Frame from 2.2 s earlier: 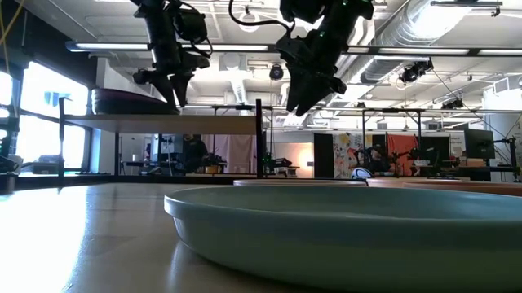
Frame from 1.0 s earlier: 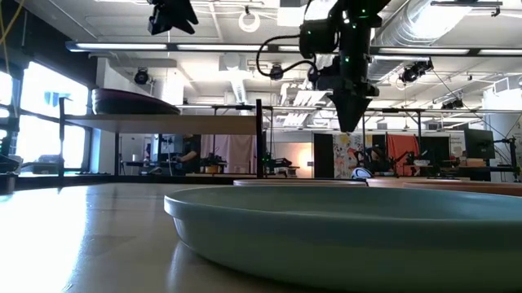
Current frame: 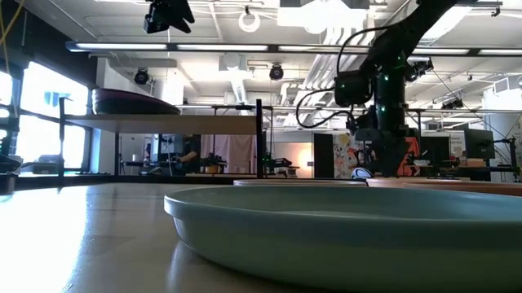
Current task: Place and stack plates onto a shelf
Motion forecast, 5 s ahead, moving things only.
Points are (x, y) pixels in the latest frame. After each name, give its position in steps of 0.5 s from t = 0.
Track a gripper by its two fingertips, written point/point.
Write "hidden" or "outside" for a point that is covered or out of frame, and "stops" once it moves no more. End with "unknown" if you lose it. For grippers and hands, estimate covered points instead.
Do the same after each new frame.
peach plate: (418, 184) (418, 184) (415, 181) (403, 168) (368, 127) (334, 85) (287, 46) (241, 49) (219, 77) (221, 89) (223, 97)
robot's left gripper: (190, 33)/(192, 25) (189, 35)/(192, 28) (187, 41)/(191, 36) (187, 42)/(191, 36) (184, 43)/(188, 37) (179, 41)/(182, 36) (183, 42)/(187, 37) (189, 38)/(194, 33) stops
robot's right gripper: (386, 178)/(391, 176) (397, 190)/(402, 188) (401, 192)/(402, 191) (379, 167)/(379, 167) (352, 128)/(352, 128) (317, 67)/(317, 67) (284, 31)/(284, 31) (249, 38)/(249, 38) (229, 66)/(229, 66) (227, 89)/(227, 89) (232, 95)/(232, 95)

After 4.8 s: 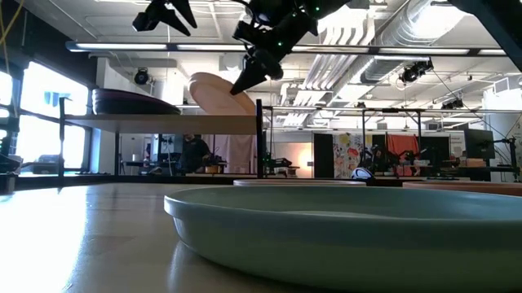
peach plate: (223, 96) (223, 97) (219, 105) (215, 111) stops
beige plate: (300, 188) (300, 188) (300, 188) (300, 188) (300, 188) (300, 188) (300, 188) (297, 188) (291, 188) (285, 175) (280, 173)
robot's left gripper: (190, 36)/(195, 30) (190, 36)/(195, 30) (190, 36)/(195, 30) (185, 38)/(190, 33) (199, 54)/(206, 49) (212, 108)/(221, 106) (235, 146)/(245, 144) (236, 179)/(247, 178) (237, 174)/(248, 173) (229, 178)/(240, 178) (226, 186)/(236, 186)
robot's right gripper: (231, 92)/(231, 92) (233, 95)/(233, 95) (233, 96)/(233, 96) (255, 75)/(255, 76) (296, 36)/(295, 38) (316, 28)/(316, 29) (319, 31)/(319, 33) stops

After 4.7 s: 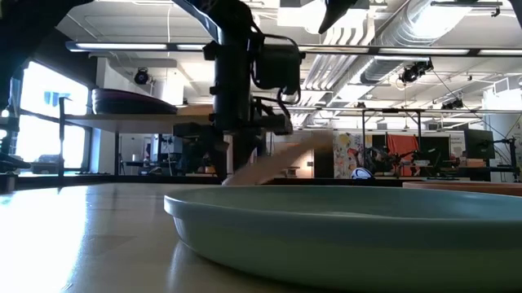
beige plate: (279, 162) (281, 181) (281, 188) (282, 188) (282, 183) (275, 150) (256, 81) (236, 61) (223, 72) (219, 85) (217, 99)
robot's left gripper: (225, 185)/(236, 186) (226, 183)/(237, 183) (218, 177)/(228, 177) (218, 188)/(228, 189) (224, 188)/(224, 188) (228, 144)/(228, 144) (216, 74)/(216, 74) (193, 62)/(193, 62) (182, 75)/(182, 75) (187, 93)/(187, 93) (179, 101)/(180, 101)

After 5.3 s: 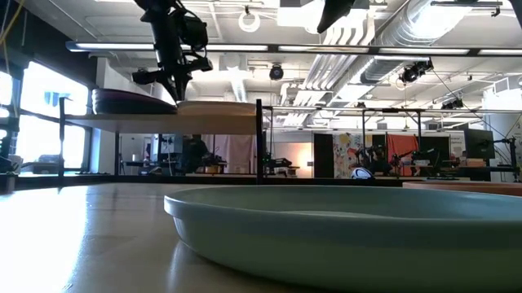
robot's left gripper: (180, 107)/(181, 107) (181, 107)/(181, 107) (181, 107)/(182, 107) (179, 107)/(185, 106) (191, 87)/(196, 84) (206, 60)/(210, 55) (207, 52)/(209, 47) (202, 48)/(204, 43) stops
robot's right gripper: (318, 31)/(319, 32) (318, 31)/(319, 32) (318, 31)/(319, 32) (318, 31)/(319, 32) (326, 28)/(327, 31) (312, 17)/(314, 21) (299, 29)/(302, 33) (301, 44)/(304, 47) (369, 95)/(373, 96) (415, 134)/(423, 136) (424, 169)/(441, 173)

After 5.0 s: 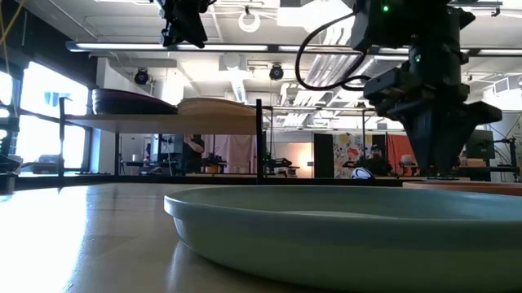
terracotta plate: (481, 194) (481, 194) (480, 194) (467, 182) (430, 147) (367, 101) (308, 68) (274, 62) (250, 70) (225, 77) (221, 80)
robot's left gripper: (204, 48)/(206, 43) (203, 48)/(205, 43) (203, 48)/(205, 43) (202, 51)/(204, 46) (202, 51)/(204, 47) (199, 56)/(202, 52) (197, 58)/(201, 55) (196, 58)/(202, 55) (198, 57)/(204, 53) (211, 34)/(216, 29) (218, 13)/(222, 6)
robot's right gripper: (424, 169)/(441, 173) (426, 184)/(441, 187) (437, 204)/(450, 205) (435, 187)/(435, 187) (395, 127)/(395, 127) (352, 83)/(352, 83) (299, 55)/(299, 55) (270, 42)/(270, 42) (244, 53)/(244, 53) (234, 65)/(234, 65) (239, 75)/(239, 75)

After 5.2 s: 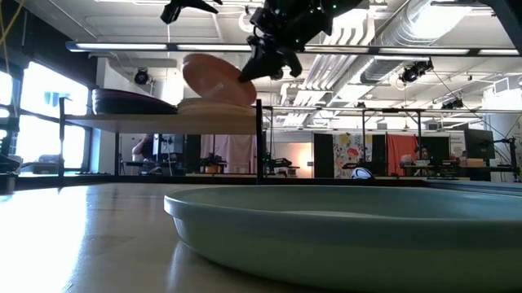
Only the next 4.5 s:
terracotta plate: (219, 81) (219, 90) (217, 93) (217, 99) stops
robot's left gripper: (218, 13)/(222, 6) (218, 13)/(222, 7) (218, 13)/(222, 7) (218, 13)/(222, 7) (200, 30)/(204, 25) (212, 29)/(216, 22) (225, 63)/(230, 56) (228, 115)/(236, 110) (251, 124)/(259, 118) (263, 153)/(273, 148)
robot's right gripper: (239, 79)/(239, 79) (242, 93)/(242, 93) (242, 93)/(241, 92) (241, 92)/(240, 90) (259, 58)/(258, 57) (289, 7)/(289, 10) (321, 5)/(321, 8) (333, 14)/(333, 17) stops

